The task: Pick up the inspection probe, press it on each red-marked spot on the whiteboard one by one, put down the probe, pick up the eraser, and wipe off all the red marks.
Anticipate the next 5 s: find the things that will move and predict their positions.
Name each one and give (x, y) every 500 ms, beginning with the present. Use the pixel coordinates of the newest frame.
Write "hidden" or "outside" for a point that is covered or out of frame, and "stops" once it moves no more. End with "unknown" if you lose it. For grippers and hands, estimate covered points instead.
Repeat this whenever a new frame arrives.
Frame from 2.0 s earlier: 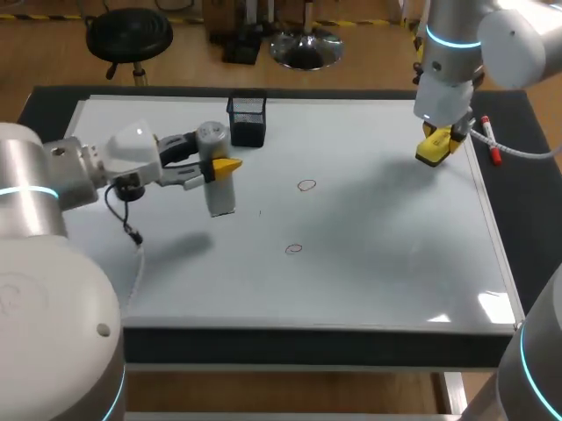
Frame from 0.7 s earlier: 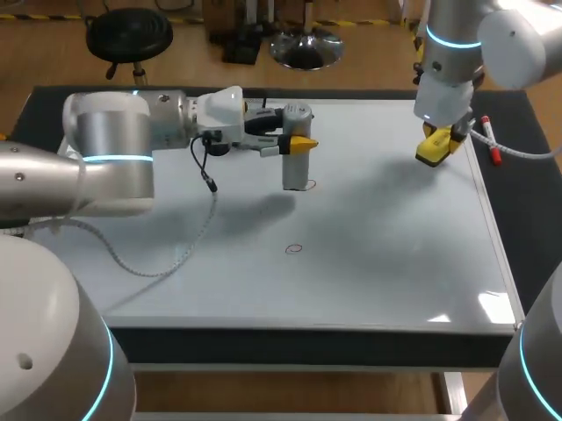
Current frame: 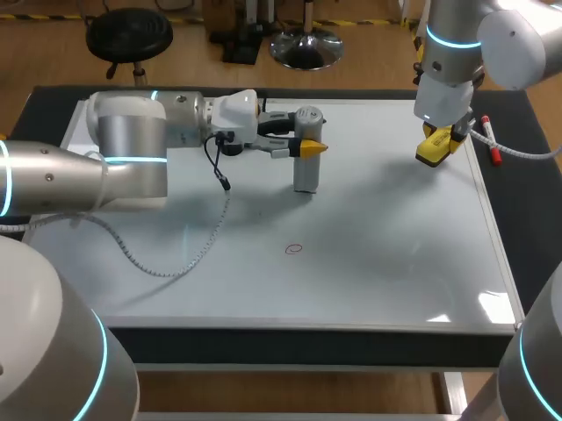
grey cylindrical inspection probe: (307, 150) (309, 148) (309, 149) (309, 149) (309, 145) (308, 124) (300, 82) (296, 51) (294, 41) (291, 38) (291, 38)
robot's left gripper: (319, 131) (321, 130) (321, 131) (321, 132) (320, 131) (320, 106) (312, 58) (309, 31) (307, 23) stops

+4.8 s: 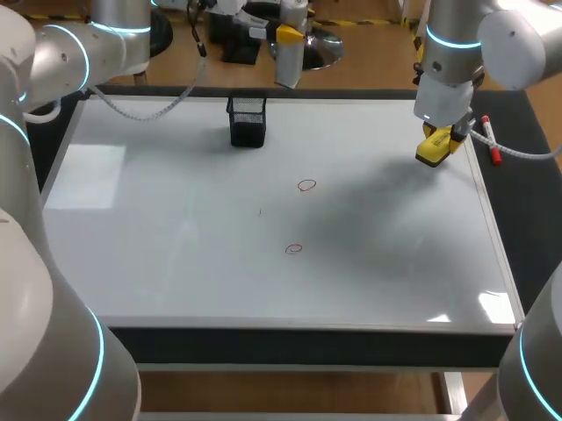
yellow whiteboard eraser: (438, 145) (426, 145) (415, 145) (381, 155) (339, 166) (313, 173) (300, 176) (296, 180) (299, 180) (319, 178) (329, 175)
robot's right gripper: (442, 142) (442, 142) (432, 140) (384, 150) (341, 157) (313, 167) (299, 169) (295, 173) (298, 176) (318, 174) (334, 172)

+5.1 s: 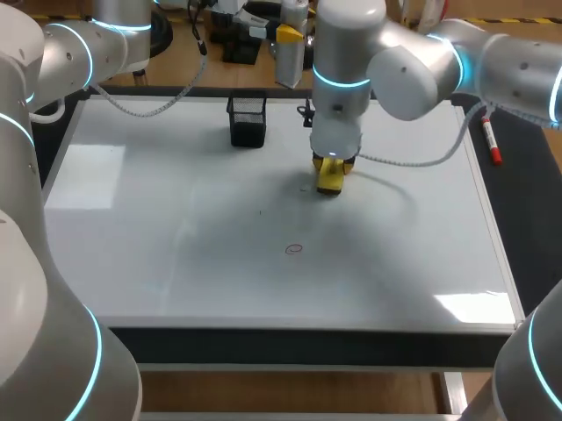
yellow whiteboard eraser: (331, 175) (305, 174) (295, 184) (296, 186) (312, 184) (329, 181) (357, 175) (388, 169) (413, 173) (424, 176) (425, 176)
robot's right gripper: (333, 169) (305, 166) (293, 178) (296, 182) (312, 179) (330, 176) (355, 167) (391, 163) (418, 167) (428, 171) (429, 171)

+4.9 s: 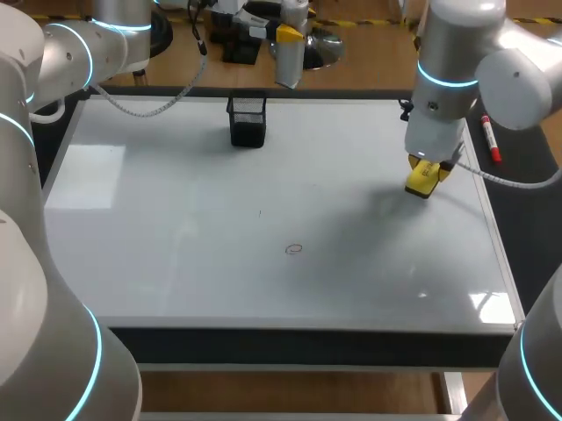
grey cylindrical inspection probe: (291, 38) (291, 38) (296, 37) (292, 67) (289, 97) (285, 127) (290, 159) (289, 182) (297, 198) (301, 210) (300, 213)
robot's left gripper: (304, 22) (304, 22) (308, 21) (309, 31) (303, 77) (297, 116) (302, 148) (302, 172) (310, 190) (314, 200) (314, 203)

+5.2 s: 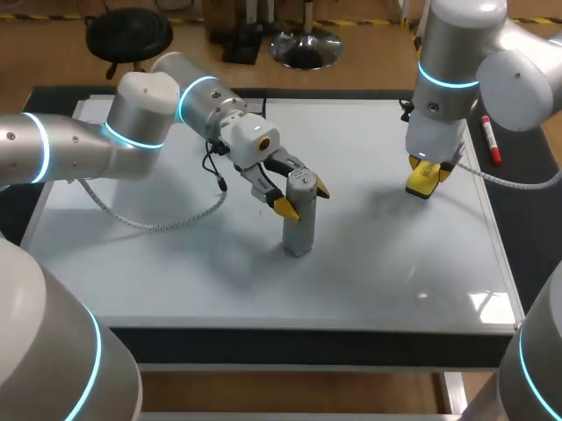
grey cylindrical inspection probe: (299, 212) (299, 212) (299, 211) (293, 204) (284, 191) (256, 175) (223, 157) (198, 146) (185, 146) (171, 146) (171, 146)
robot's left gripper: (312, 202) (310, 203) (310, 203) (310, 201) (300, 181) (262, 154) (227, 141) (200, 132) (182, 132) stops

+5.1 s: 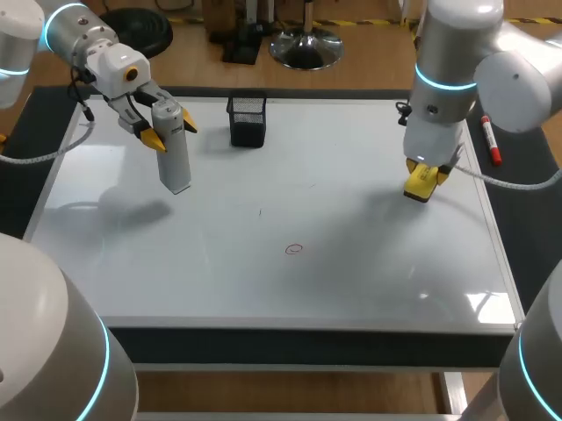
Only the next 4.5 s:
yellow whiteboard eraser: (422, 180) (391, 210) (351, 239) (319, 251) (294, 255) (293, 254) (310, 250) (326, 246) (328, 233) (331, 219)
robot's right gripper: (427, 174) (393, 203) (356, 231) (311, 242) (285, 248) (284, 247) (297, 243) (325, 240) (333, 231) (330, 214)

